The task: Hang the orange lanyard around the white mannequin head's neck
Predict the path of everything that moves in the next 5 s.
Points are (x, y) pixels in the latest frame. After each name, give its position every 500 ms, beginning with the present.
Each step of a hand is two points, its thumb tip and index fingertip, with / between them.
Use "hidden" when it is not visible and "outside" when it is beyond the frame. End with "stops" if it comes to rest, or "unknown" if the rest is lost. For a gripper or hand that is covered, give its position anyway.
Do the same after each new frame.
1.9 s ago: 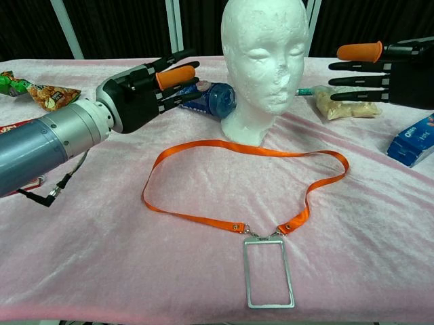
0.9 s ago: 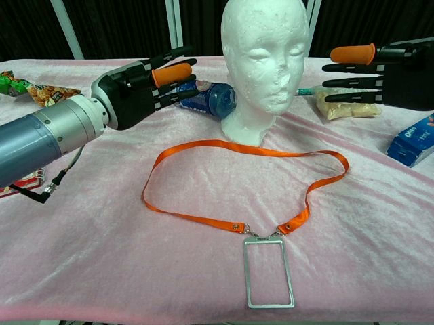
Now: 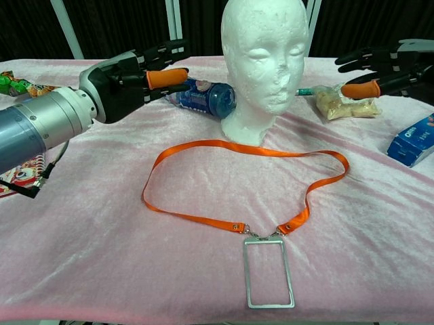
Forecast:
left robot hand: (186, 74)/(187, 43) (162, 66)/(164, 15) (136, 70)/(140, 7) (132, 74)/(136, 11) (130, 81)/(135, 18) (129, 83)/(133, 23) (128, 87)/(134, 32) (129, 97)/(138, 56) (131, 121)/(136, 95) (150, 138)/(149, 124) (172, 142)/(169, 129)
right robot hand: (342, 90)/(336, 62) (364, 125)/(361, 100) (331, 135)/(330, 119) (326, 149)/(328, 136) (328, 158)/(330, 148) (325, 156)/(329, 149) (324, 156)/(328, 150) stops

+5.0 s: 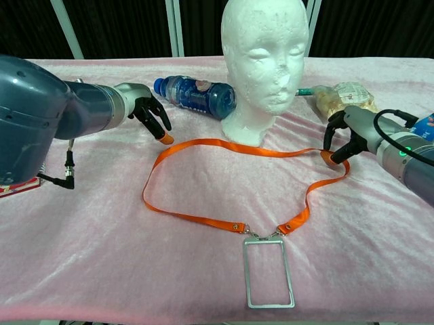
orange lanyard with badge holder: (250, 211) (251, 211) (251, 211) (251, 210) (251, 210) (253, 204) (263, 182) (278, 141) (282, 87) (275, 71) (274, 68)
left robot hand: (172, 142)/(169, 129) (172, 152)/(172, 142) (169, 154)/(169, 145) (168, 154)/(169, 147) (173, 153)/(174, 146) (171, 138)/(173, 132) (164, 121)/(166, 115) (165, 84)/(167, 78) (171, 19)/(170, 13) (172, 0)/(173, 0) outside
right robot hand: (322, 154)/(326, 149) (325, 152)/(330, 148) (325, 152)/(329, 147) (324, 151)/(328, 147) (322, 149)/(326, 145) (329, 136)/(333, 132) (366, 98)/(373, 93) (397, 42)/(404, 37) (393, 0)/(400, 0) outside outside

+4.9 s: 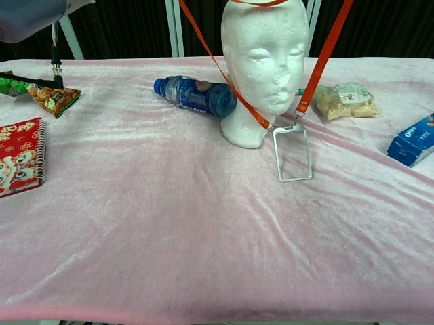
orange lanyard with badge holder: (275, 69) (271, 64) (259, 64) (258, 72) (259, 92) (259, 110) (258, 120) stops
left robot hand: outside outside (157, 0)/(156, 0) (160, 25)/(157, 18) (168, 48)/(164, 39) (176, 58)/(170, 39) (161, 43)/(154, 10) (68, 53)/(60, 14) outside outside outside
right robot hand: outside outside outside outside outside (321, 15)/(325, 0) (354, 31)/(358, 0) outside outside outside (333, 157)/(315, 141)

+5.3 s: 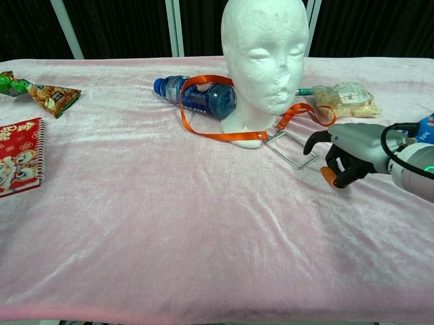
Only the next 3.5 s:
orange lanyard with badge holder: (258, 120) (258, 120) (258, 121) (258, 124) (260, 131) stops
right robot hand: (322, 169)/(306, 153) (313, 175)/(297, 160) (311, 184)/(295, 169) (311, 195)/(292, 180) (313, 214)/(291, 198) (315, 222)/(290, 201) (358, 219)/(329, 178) (414, 215)/(382, 146)

